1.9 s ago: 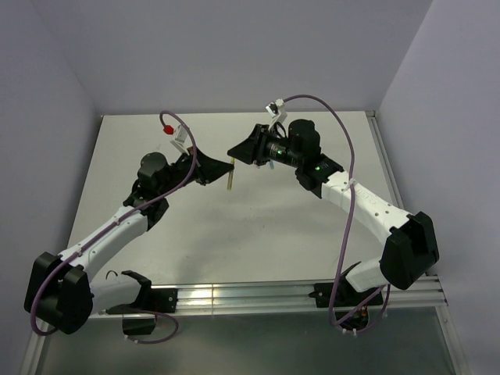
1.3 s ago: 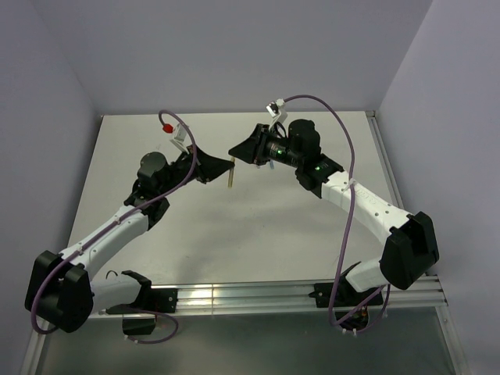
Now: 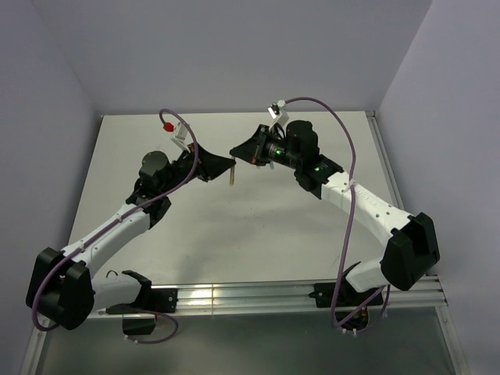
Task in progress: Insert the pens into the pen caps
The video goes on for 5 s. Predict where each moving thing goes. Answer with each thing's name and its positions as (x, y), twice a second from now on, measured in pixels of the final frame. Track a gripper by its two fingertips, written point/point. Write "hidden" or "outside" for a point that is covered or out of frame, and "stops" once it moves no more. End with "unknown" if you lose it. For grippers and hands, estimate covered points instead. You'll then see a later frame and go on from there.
yellow pen: (232, 170) (232, 166) (231, 164) (232, 163) (223, 167) (205, 175) (196, 181) stops
robot's left gripper: (233, 161)/(235, 162) (235, 163)/(237, 164) (237, 165)/(239, 165) (239, 166)/(239, 166) (228, 167)/(229, 167) (205, 180)/(206, 180) (200, 188)/(201, 188) stops
robot's right gripper: (232, 150)/(232, 150) (233, 146)/(233, 146) (233, 144)/(233, 144) (233, 143)/(233, 143) (260, 135)/(272, 137) (306, 176)/(320, 181) (312, 182)/(325, 184) (314, 180)/(325, 181) (310, 182)/(321, 182) stops

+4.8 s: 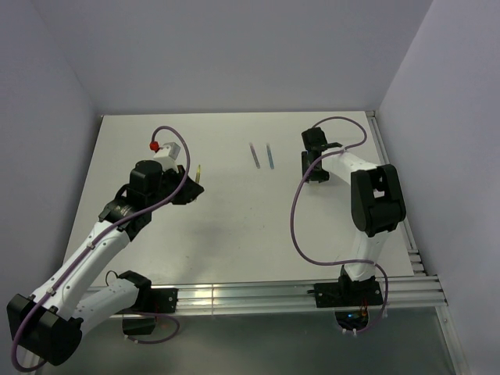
yellow pen: (197, 182) (197, 183) (198, 183) (198, 184) (202, 185) (210, 183) (223, 174) (236, 166) (245, 160) stops
clear pen cap: (310, 184) (309, 185) (308, 185) (307, 186) (305, 185) (297, 178) (281, 160) (264, 142) (254, 129) stops
robot's left gripper: (201, 189)/(202, 189) (201, 189)/(202, 189) (202, 190)/(203, 190) (201, 190)/(203, 190) (204, 191)/(205, 191) (213, 191)/(213, 191) (245, 184)/(246, 184) (253, 172)/(254, 172) (249, 166)/(250, 166) stops
robot's right gripper: (309, 182)/(319, 181) (308, 184)/(318, 184) (308, 186)/(314, 186) (305, 186)/(309, 186) (305, 185)/(308, 186) (297, 181)/(299, 182) (275, 129)/(276, 129) (255, 129)/(256, 129) (254, 127)/(255, 128) (254, 127)/(255, 127) (251, 129)/(252, 130)

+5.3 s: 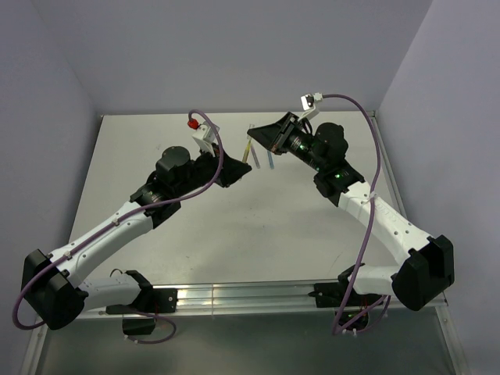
yellow pen: (245, 159) (243, 159) (242, 158) (238, 158) (234, 159) (225, 165) (219, 174) (218, 176) (217, 179) stops
clear pen cap: (250, 131) (249, 132) (246, 135) (242, 138) (237, 140) (227, 147) (220, 156) (220, 159) (220, 161) stops
robot's left gripper: (249, 166)/(250, 167) (248, 166)/(249, 166) (246, 165)/(247, 166) (243, 164)/(244, 165) (239, 164)/(240, 164) (229, 169)/(231, 169) (223, 180)/(224, 180) (221, 181)/(222, 182) stops
robot's right gripper: (249, 130)/(250, 130) (249, 130)/(250, 131) (245, 133)/(247, 134) (241, 137)/(243, 137) (236, 138)/(237, 139) (225, 145)/(226, 145) (217, 158)/(219, 158) (216, 161)/(218, 160) (216, 163)/(218, 163) (217, 165)/(218, 165) (217, 168)/(219, 167)

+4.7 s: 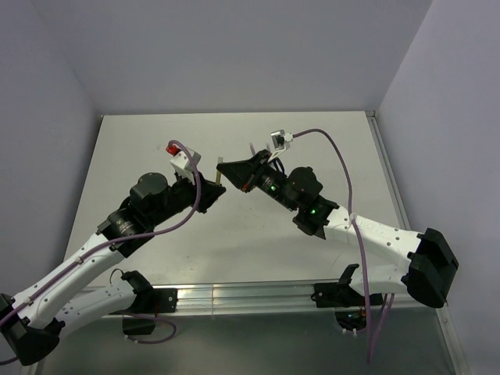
yellow pen: (218, 181) (218, 182) (216, 184) (209, 167) (201, 145) (205, 144) (222, 161) (239, 177) (245, 183) stops
clear pen cap: (220, 165) (220, 166) (219, 168) (209, 151) (196, 129) (198, 127) (218, 144) (239, 161) (246, 166) stops
robot's left gripper: (222, 184)/(223, 185) (221, 185)/(222, 186) (219, 187)/(220, 188) (218, 189)/(219, 189) (209, 142)/(211, 143) (218, 150)/(219, 151) (246, 183)/(246, 184) (251, 191)/(251, 192) stops
robot's right gripper: (217, 167)/(218, 167) (218, 169)/(219, 168) (216, 172)/(218, 171) (215, 175)/(217, 174) (210, 222)/(210, 222) (244, 188)/(244, 188) (265, 153)/(270, 149) (255, 155)/(261, 146) (241, 158)/(247, 148) (235, 160)/(239, 155) (235, 160)/(236, 158)

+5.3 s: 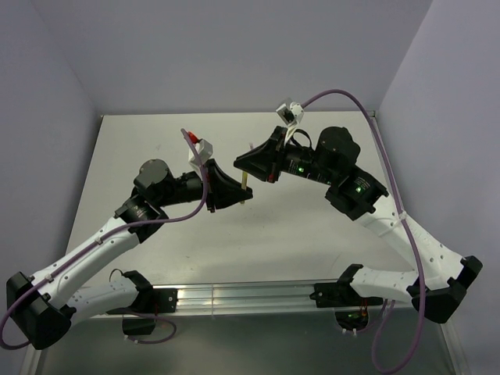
robot's left gripper: (251, 191)/(252, 192) (251, 191)/(251, 192) (250, 190)/(251, 191) (250, 190)/(250, 191) (249, 190)/(250, 191) (249, 191)/(249, 192) (248, 192)/(248, 193) (246, 190)/(247, 191) (246, 185)/(247, 186) stops

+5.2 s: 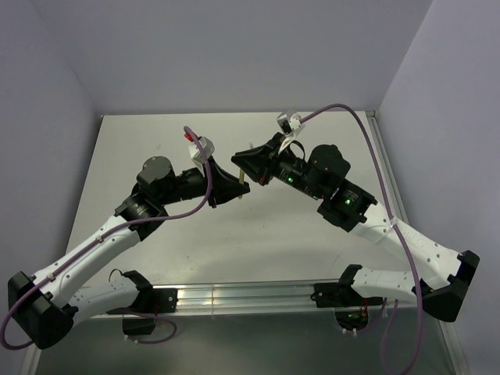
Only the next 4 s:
yellow pen: (241, 178) (243, 174) (248, 173) (264, 160) (284, 141) (281, 145) (281, 152) stops
clear pen cap: (242, 163) (243, 159) (249, 158) (264, 147) (284, 130) (280, 134) (279, 142) (279, 145) (278, 146)
robot's left gripper: (248, 183)/(248, 184) (250, 179)/(251, 180) (248, 163)/(251, 168) (235, 157)/(241, 165) (217, 169)/(225, 174) (211, 175)/(219, 180) stops
robot's right gripper: (232, 160)/(234, 158) (235, 151)/(237, 149) (238, 152)/(241, 151) (266, 126)/(269, 125) (280, 124)/(283, 124) (278, 133)/(280, 133) (278, 138)/(280, 138) (276, 138)/(283, 138) (277, 133)/(292, 134)

